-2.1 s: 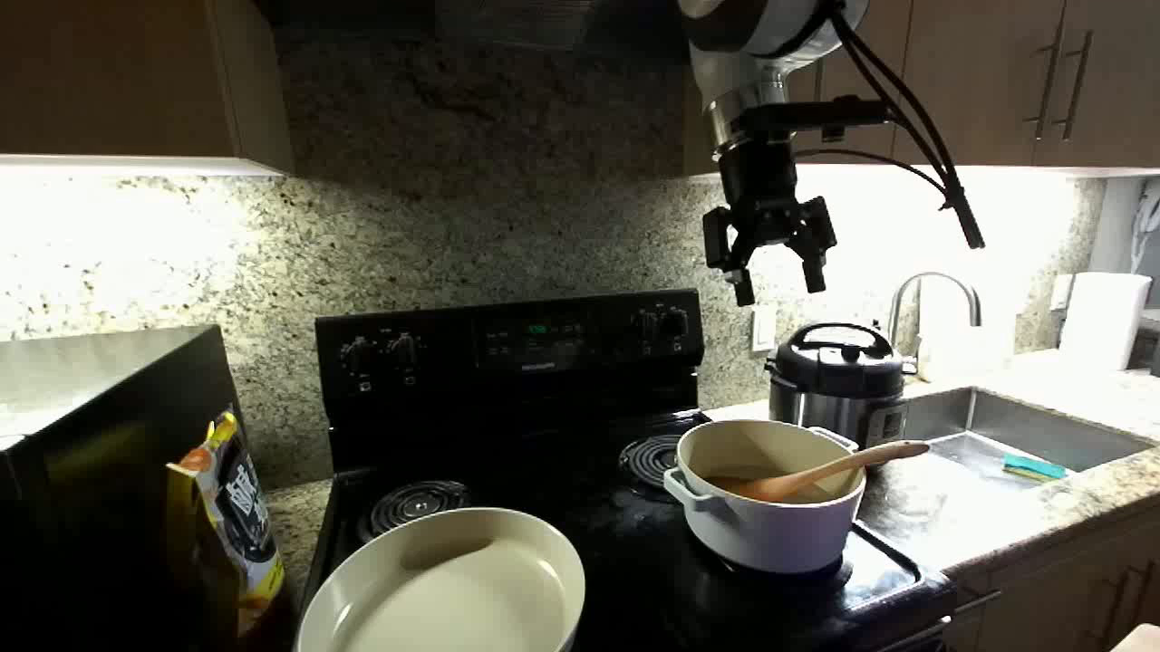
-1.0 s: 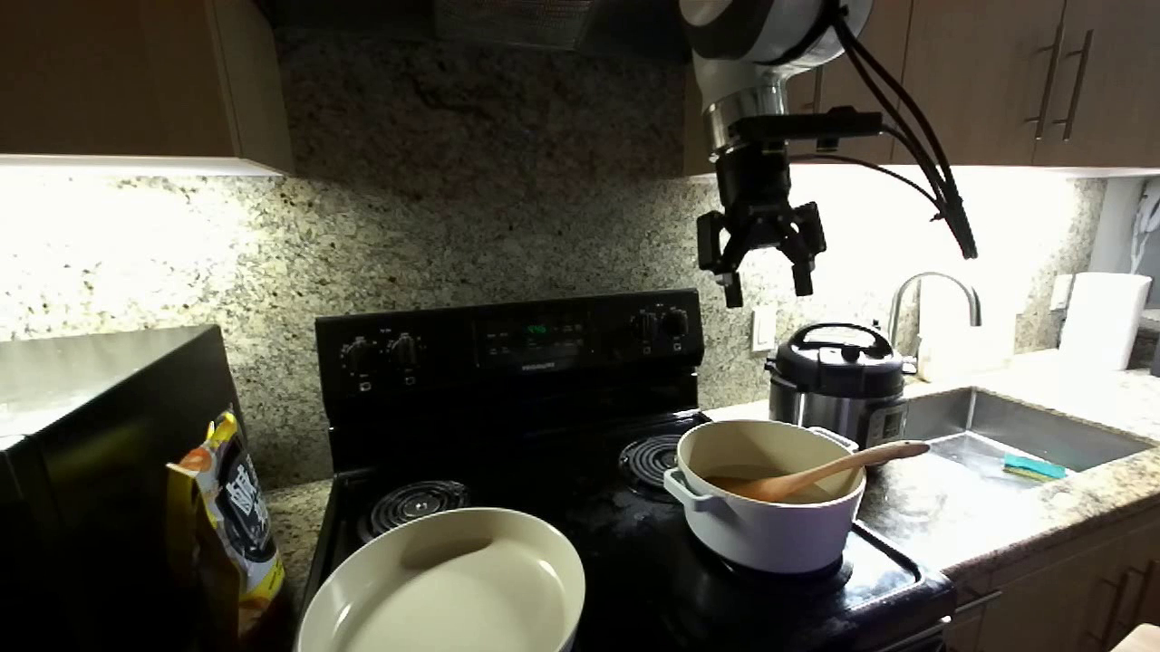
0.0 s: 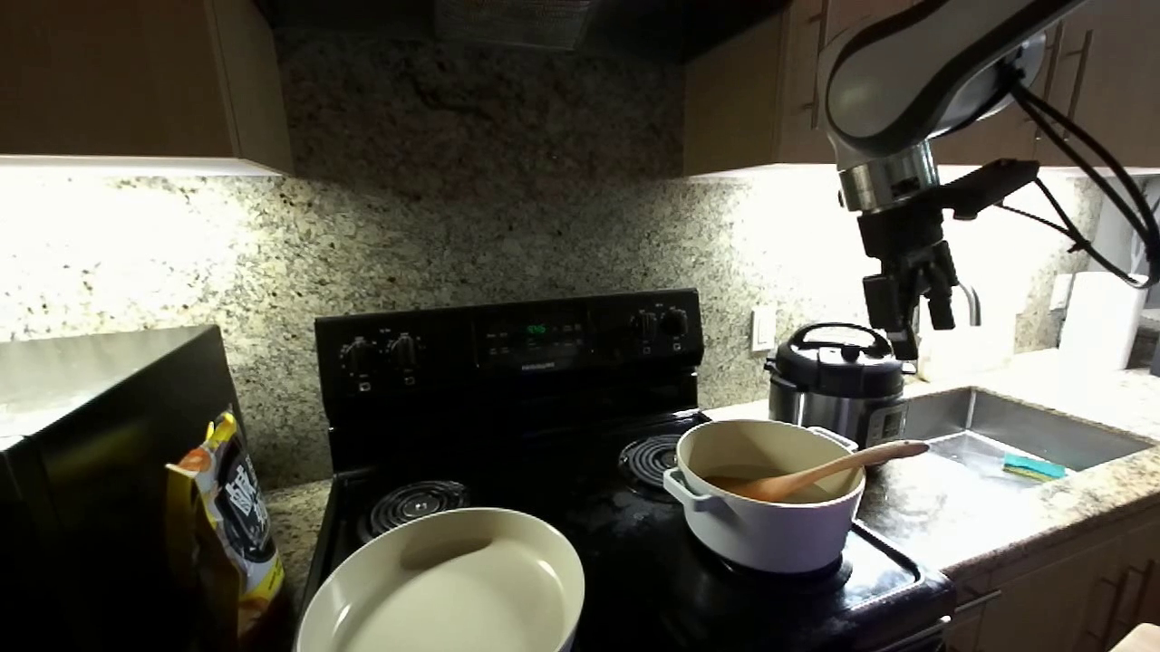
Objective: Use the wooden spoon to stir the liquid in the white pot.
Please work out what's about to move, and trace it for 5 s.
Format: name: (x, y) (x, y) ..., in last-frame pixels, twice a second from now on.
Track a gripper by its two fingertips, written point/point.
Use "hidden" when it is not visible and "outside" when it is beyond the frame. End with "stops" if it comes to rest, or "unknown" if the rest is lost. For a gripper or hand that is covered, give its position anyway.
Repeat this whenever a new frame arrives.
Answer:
gripper: (946, 331)/(909, 360) (952, 332)/(918, 361) (966, 317)/(944, 347) (948, 316)/(954, 342) (917, 323)/(942, 340) (890, 346)/(900, 361) (881, 367)/(878, 385) (877, 386)/(869, 405) (883, 404)/(881, 422) (878, 415)/(885, 436) (860, 430)/(870, 454)

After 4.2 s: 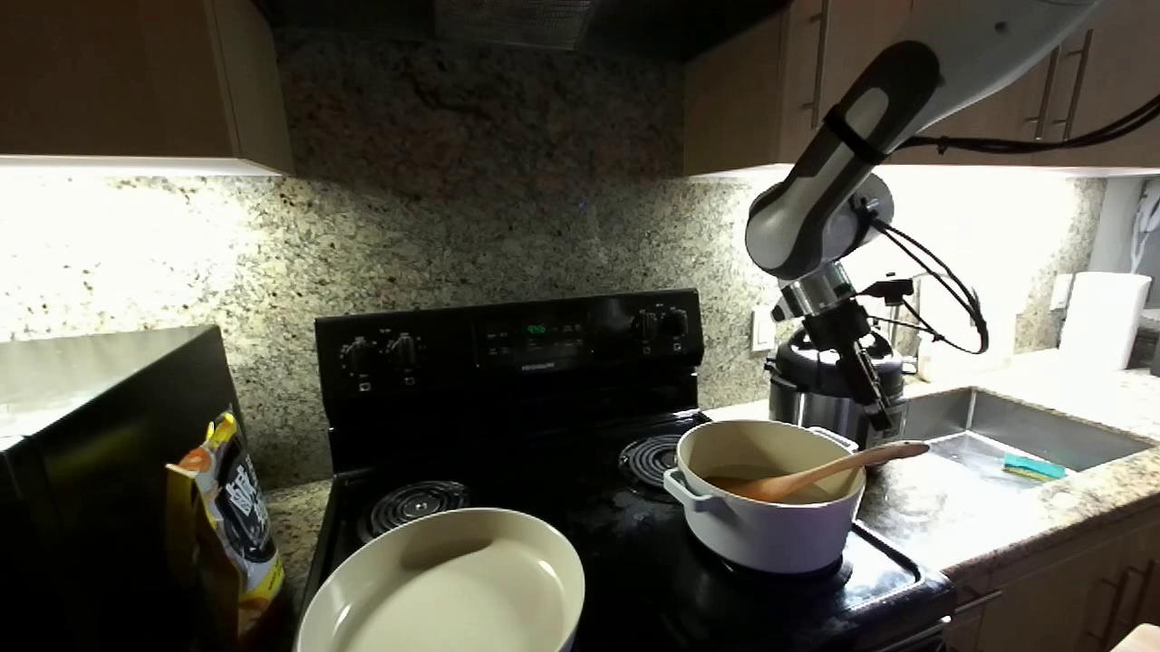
wooden spoon: (825, 473) (825, 473) (825, 473) (825, 473) (825, 473) (825, 472) (832, 467) (850, 457) (845, 446) (813, 435) (797, 430)
gripper: (884, 411)/(885, 430) (870, 419)/(879, 441) (858, 445)/(867, 470) (860, 452)/(864, 479) (869, 440)/(871, 466) (873, 452)/(876, 464) (880, 454)/(883, 462) (913, 431)/(919, 438) (892, 402)/(898, 408) (848, 390)/(853, 395) (838, 386)/(841, 390)

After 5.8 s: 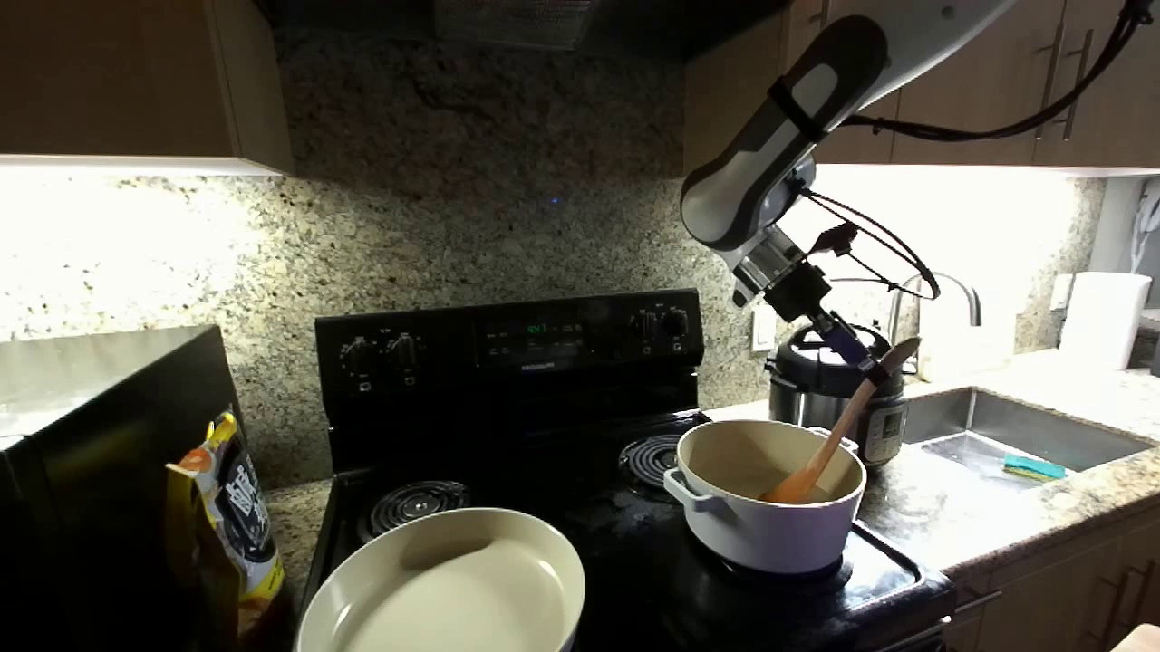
wooden spoon: (839, 431) (824, 428) (794, 422) (806, 427) (815, 431) (783, 426) (795, 426) (810, 431) (792, 432) stops
gripper: (883, 378)/(885, 382) (859, 382)/(862, 385) (824, 377)/(824, 381) (854, 373)/(854, 377) (853, 393)/(854, 397) (805, 387)/(804, 391) (833, 380)/(829, 384) (857, 388)/(853, 393) (828, 402)/(825, 407) (822, 391)/(818, 396) (842, 392)/(837, 397)

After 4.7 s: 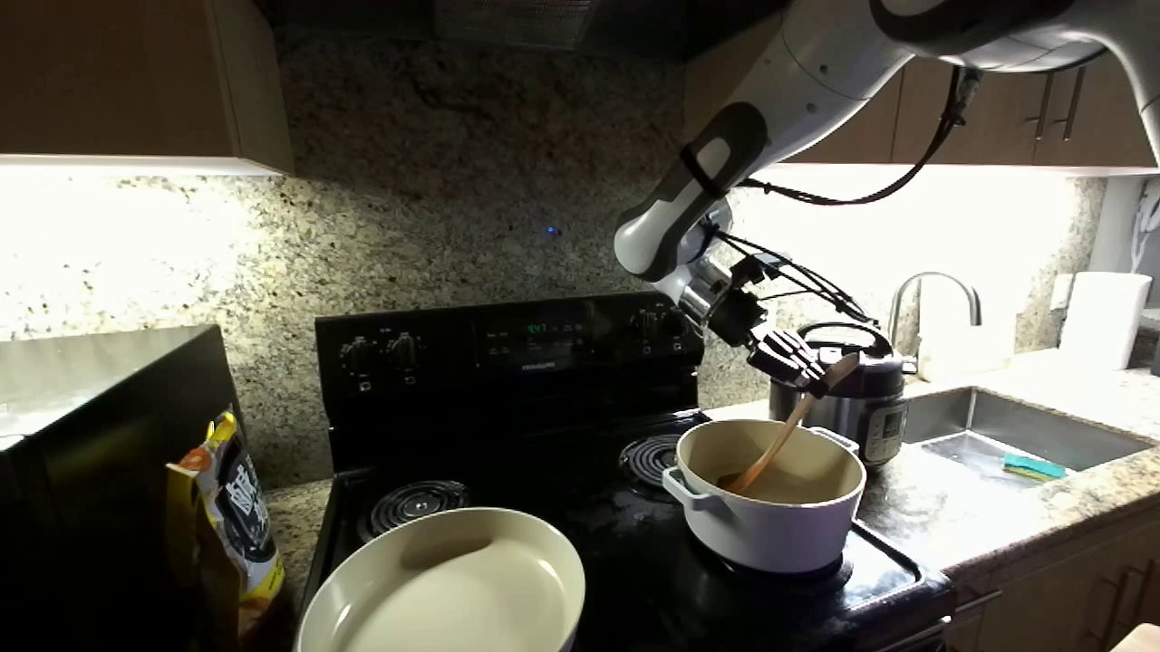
gripper: (831, 389)/(826, 394) (852, 401)/(847, 406) (835, 405)/(832, 411) (817, 392)/(814, 398) (848, 381)/(844, 387) (860, 376)/(858, 382) (830, 374)/(830, 378) (812, 368)/(811, 373) (835, 372)/(833, 377) (834, 380)/(832, 384) (804, 377)/(802, 381)

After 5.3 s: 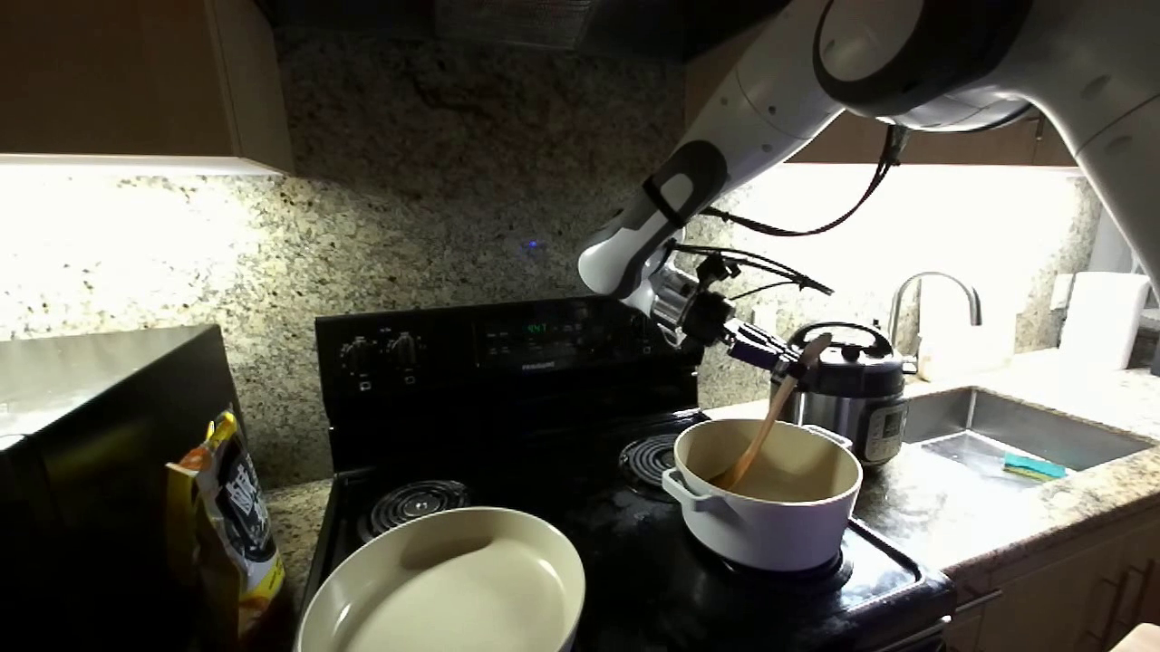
wooden spoon: (770, 417) (791, 417) (784, 419) (779, 418) (804, 416) (809, 414) (772, 411) stops
gripper: (809, 370)/(806, 374) (835, 366)/(831, 370) (817, 380)/(815, 384) (809, 373)/(807, 377) (854, 360)/(850, 363) (839, 367)/(837, 368) (798, 365)/(796, 366) (808, 363)/(804, 364) (832, 363)/(827, 365) (805, 371)/(801, 373) (797, 364)/(793, 366)

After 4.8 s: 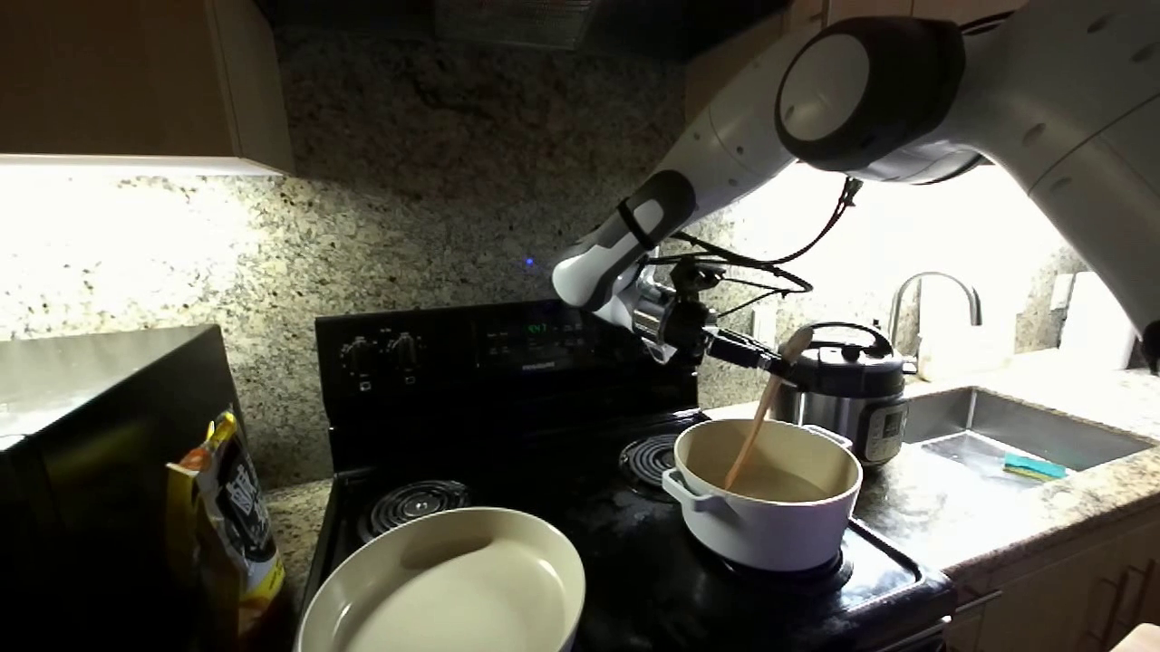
wooden spoon: (763, 409) (779, 408) (801, 411) (784, 410) (767, 409) (782, 411) (783, 417) (762, 419) (768, 413) (774, 419) (764, 417)
gripper: (793, 369)/(789, 371) (815, 357)/(810, 359) (831, 360)/(826, 363) (804, 366)/(800, 369) (794, 361)/(789, 365) (818, 358)/(812, 362) (821, 374)/(815, 378) (795, 376)/(789, 381) (802, 369)/(795, 374) (815, 376)/(808, 381) (794, 380)/(789, 385)

